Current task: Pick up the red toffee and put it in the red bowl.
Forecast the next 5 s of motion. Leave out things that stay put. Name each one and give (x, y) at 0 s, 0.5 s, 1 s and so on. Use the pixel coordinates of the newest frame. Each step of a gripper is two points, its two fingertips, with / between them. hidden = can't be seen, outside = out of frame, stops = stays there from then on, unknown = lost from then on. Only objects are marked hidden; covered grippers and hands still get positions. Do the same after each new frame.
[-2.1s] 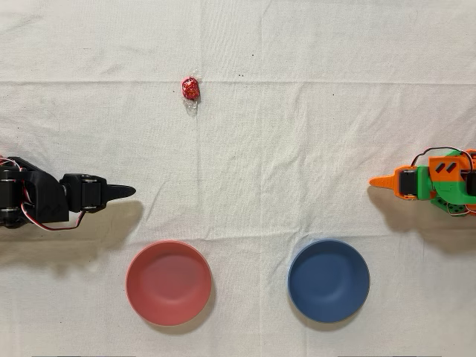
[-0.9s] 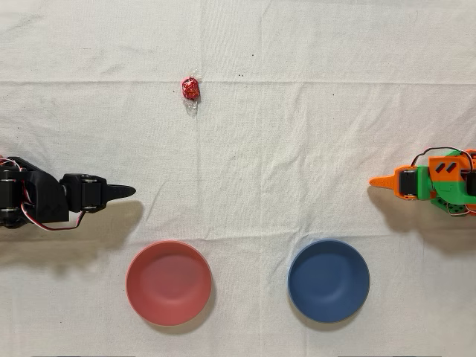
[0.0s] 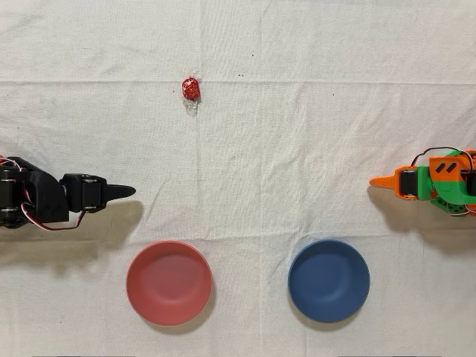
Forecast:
gripper: (133, 190)/(133, 190) (133, 190)/(133, 190) (132, 193)/(132, 193) (138, 176)/(138, 176) (131, 126)/(131, 126) (148, 109)/(149, 109) (159, 103)/(159, 103) (170, 91)/(171, 90) (180, 85)/(180, 85) (184, 84)/(198, 71) (182, 90)/(205, 69)

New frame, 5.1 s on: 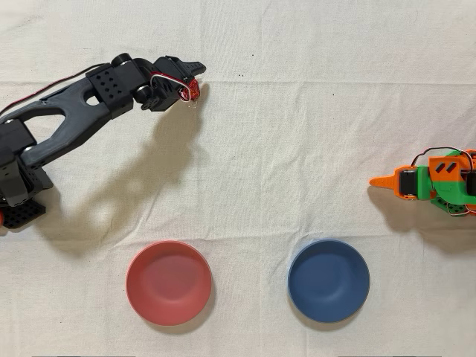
red wrapped toffee: (191, 90) (191, 90) (193, 91) (194, 90) (193, 90) (194, 90) (195, 93) (198, 94) (202, 96) (201, 96) (201, 101)
gripper: (182, 91)/(205, 70) (185, 93)/(208, 72) (189, 98)/(211, 80) (190, 98)/(203, 86) (187, 95)/(203, 79) (182, 89)/(187, 84) (182, 90)/(198, 74) (191, 97)/(209, 79) (198, 109)/(216, 92) (197, 108)/(215, 92) (193, 100)/(200, 93)

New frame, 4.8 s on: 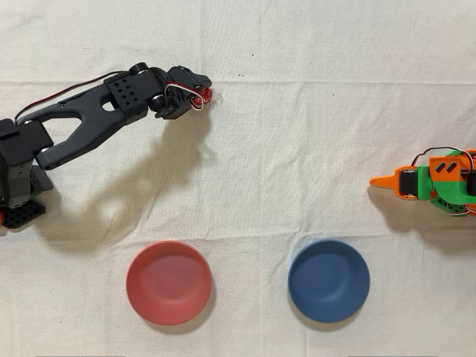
red wrapped toffee: (201, 96) (200, 109) (199, 109) (200, 109) (199, 114) (206, 135) (203, 206) (177, 276) (174, 284) (193, 284) (193, 285)
gripper: (193, 100)/(210, 84) (192, 100)/(194, 98) (188, 111)/(207, 93) (196, 117)/(215, 99) (197, 116)/(203, 111) (203, 135)/(210, 130) (201, 206)/(208, 203) (172, 279)/(181, 279) (167, 284)/(178, 284) (165, 286)/(196, 287) (170, 273)/(170, 273)

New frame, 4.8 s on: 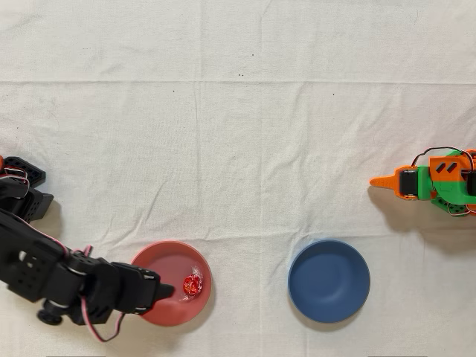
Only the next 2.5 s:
gripper: (163, 286)/(173, 289) (160, 227)/(160, 227) (142, 206)/(142, 206) (139, 202)/(139, 202) (135, 197)/(135, 197) (133, 197)/(133, 197)

